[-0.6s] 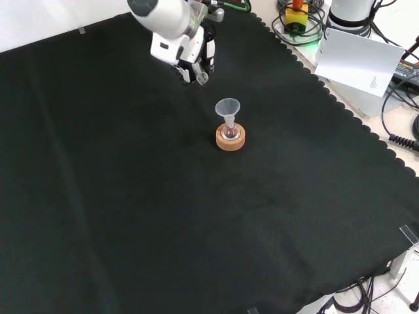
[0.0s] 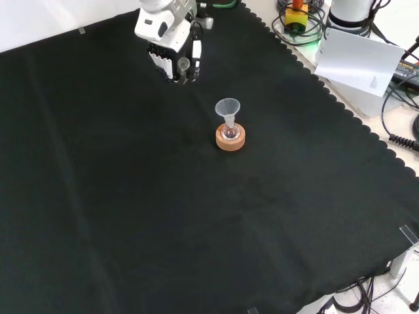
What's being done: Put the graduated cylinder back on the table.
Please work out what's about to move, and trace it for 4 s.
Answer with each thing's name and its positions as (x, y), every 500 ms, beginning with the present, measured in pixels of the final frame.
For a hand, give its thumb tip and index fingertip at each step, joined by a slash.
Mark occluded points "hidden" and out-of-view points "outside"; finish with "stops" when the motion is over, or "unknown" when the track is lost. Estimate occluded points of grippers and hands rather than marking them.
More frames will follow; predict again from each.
clear graduated cylinder: (183, 71) (176, 84) (170, 95) (170, 101) (171, 105) (171, 105) (168, 105) (163, 107) (161, 107)
white five-fingered robot hand: (191, 77)/(175, 77) (185, 90)/(169, 91) (179, 102)/(164, 104) (179, 108)/(163, 111) (180, 113)/(164, 115) (180, 113)/(165, 115) (178, 110)/(161, 113) (173, 105)/(152, 110) (167, 99)/(141, 105)

